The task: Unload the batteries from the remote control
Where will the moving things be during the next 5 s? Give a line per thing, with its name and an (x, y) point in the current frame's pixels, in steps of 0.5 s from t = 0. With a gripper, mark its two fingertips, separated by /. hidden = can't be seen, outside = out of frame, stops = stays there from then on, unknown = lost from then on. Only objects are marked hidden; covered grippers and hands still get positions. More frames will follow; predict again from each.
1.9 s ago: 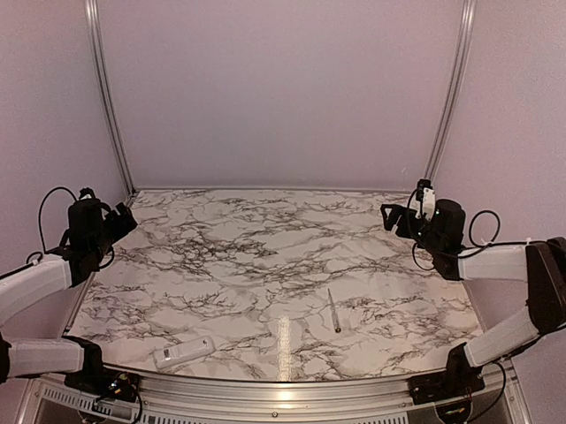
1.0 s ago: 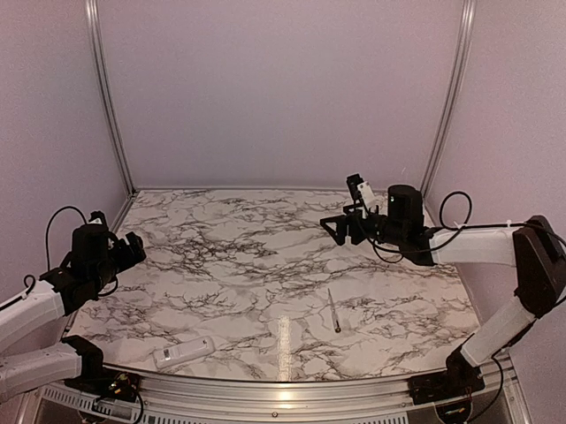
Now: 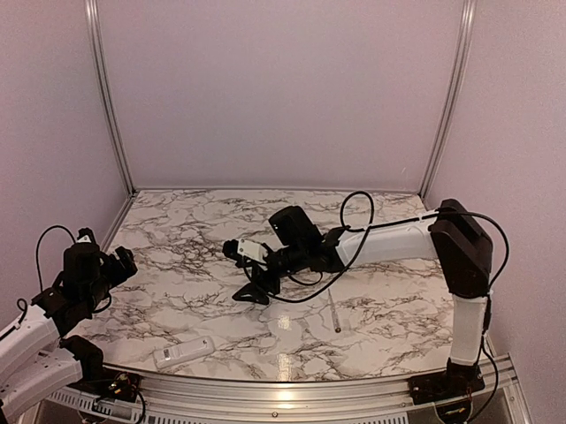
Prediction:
white remote control: (184, 352) (184, 352) (184, 352) (184, 352) (185, 351) (193, 347) (216, 327) (235, 306) (247, 280) (269, 258) (273, 257)
robot's left gripper: (103, 269)/(131, 252) (103, 269)/(131, 253) (104, 270)/(131, 254) (105, 271)/(132, 255) (106, 273)/(134, 258) (107, 274)/(135, 258) (108, 267)/(136, 253) (124, 255)/(149, 241) (162, 236)/(184, 225) (199, 233)/(212, 225) (235, 234)/(241, 230)
robot's right gripper: (234, 300)/(237, 268) (221, 346)/(214, 315) (205, 362)/(196, 336) (201, 357)/(195, 340) (201, 357)/(196, 341) (209, 352)/(205, 336) (232, 334)/(230, 317) (250, 315)/(252, 298) (261, 293)/(267, 276) (280, 274)/(289, 258) (287, 270)/(295, 253)

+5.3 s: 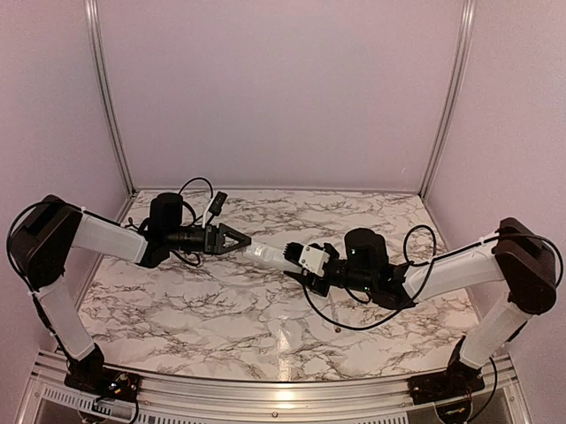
white remote control: (273, 258) (270, 259) (268, 261) (267, 263) (266, 263) (266, 259) (266, 250) (265, 244) (264, 241) (265, 245) (266, 248)
robot's left gripper: (244, 243)/(250, 242) (256, 253)/(260, 254) (259, 258)/(261, 258) (262, 263)/(263, 264) (263, 266)/(264, 266) (264, 263)/(265, 263) (262, 250)/(264, 251) (258, 247)/(260, 246) (260, 244)/(261, 241) (261, 249)/(262, 245) (262, 250)/(262, 246)
robot's right gripper: (285, 272)/(292, 254) (283, 273)/(288, 254) (282, 275)/(286, 255) (280, 277)/(284, 257) (280, 279)/(284, 259) (276, 274)/(286, 245) (288, 252)/(309, 223) (288, 234)/(312, 219) (284, 226)/(303, 222) (277, 235)/(291, 233) (278, 235)/(291, 233)

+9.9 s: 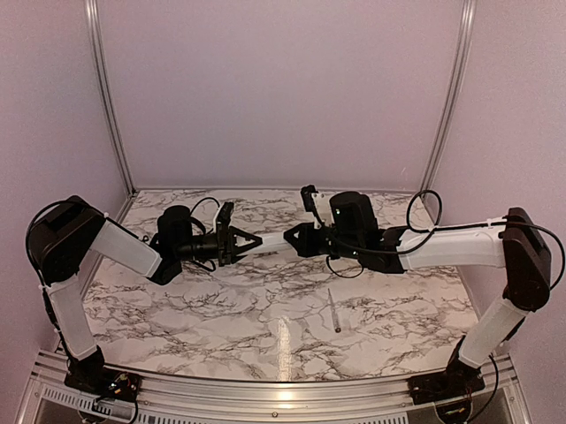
white remote control: (264, 243) (264, 242) (262, 243) (261, 245) (260, 245) (257, 251) (242, 268) (230, 280) (230, 286) (234, 291) (242, 294)
white battery cover: (276, 238) (277, 237) (275, 238) (281, 257) (299, 299) (299, 299) (299, 299) hidden hidden hidden hidden
robot's left gripper: (260, 246)/(261, 242) (260, 245)/(261, 241) (258, 246)/(259, 243) (257, 247)/(259, 244) (257, 245)/(259, 242) (252, 253)/(254, 250) (238, 269)/(241, 266) (224, 282)/(227, 280) (223, 283)/(227, 281) (228, 287)/(231, 285) (240, 293)/(244, 290)
robot's right gripper: (284, 236)/(287, 236) (286, 235)/(286, 235) (285, 235)/(285, 235) (283, 237)/(283, 237) (282, 238)/(283, 238) (279, 248)/(293, 243) (278, 273)/(297, 261) (287, 302)/(303, 290) (292, 294)/(299, 289) (315, 271)/(322, 268) (344, 260)/(352, 258)

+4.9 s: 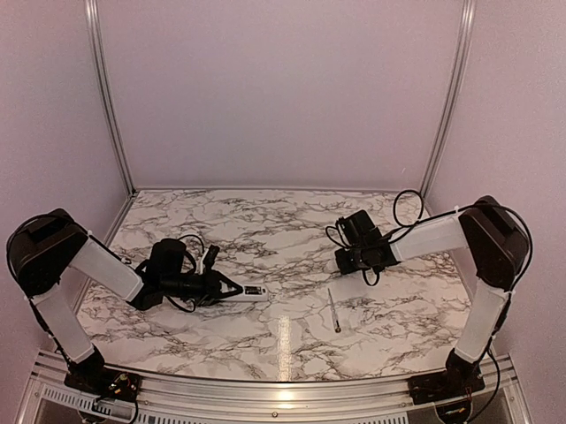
white remote control: (241, 293) (248, 296) (253, 293) stops
thin clear-handled screwdriver: (333, 310) (333, 310) (333, 310) (333, 310) (333, 310) (333, 310) (333, 310) (333, 310) (333, 309) (333, 307) (327, 285)
robot's left gripper: (238, 293)/(242, 290) (245, 296)/(248, 293) (249, 294)/(254, 291) (242, 294)/(253, 290) (230, 284)/(250, 281) (211, 269)/(236, 267) (214, 253)/(239, 252) (222, 246)/(245, 244) (223, 246)/(246, 244) (224, 244)/(247, 243) (234, 241)/(255, 241)
robot's right gripper: (342, 260)/(350, 258) (340, 262)/(357, 257) (339, 259)/(364, 252) (340, 259)/(366, 252) (341, 262)/(366, 255) (330, 274)/(355, 266) (324, 293)/(346, 286) (323, 319)/(341, 311) (330, 328)/(339, 323) (335, 321)/(338, 320) (327, 294)/(330, 292)

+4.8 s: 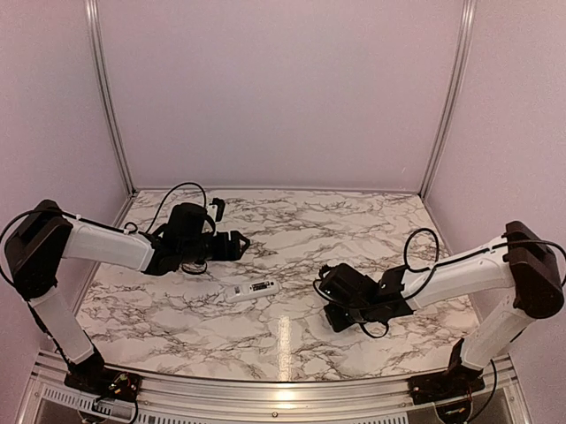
thin clear-handled screwdriver: (331, 302) (322, 264) (305, 268) (290, 273) (289, 275) (289, 276) (290, 264) (292, 241) (288, 231) (285, 228) (285, 225)
robot's left gripper: (226, 243)/(249, 243) (249, 234)/(265, 235) (270, 238)/(275, 243) (275, 245)/(275, 252) (275, 262)/(275, 268) (279, 270)/(279, 271) (283, 261)/(283, 262) (284, 236)/(284, 236) (280, 227)/(280, 227) stops
robot's right gripper: (333, 311)/(336, 310) (326, 277)/(329, 275) (308, 277)/(311, 274) (299, 287)/(301, 284) (297, 286)/(298, 283) (296, 290)/(297, 287) (291, 287)/(304, 266) (301, 246)/(320, 231) (296, 239)/(305, 229) (288, 231)/(292, 226) (286, 230)/(288, 227)

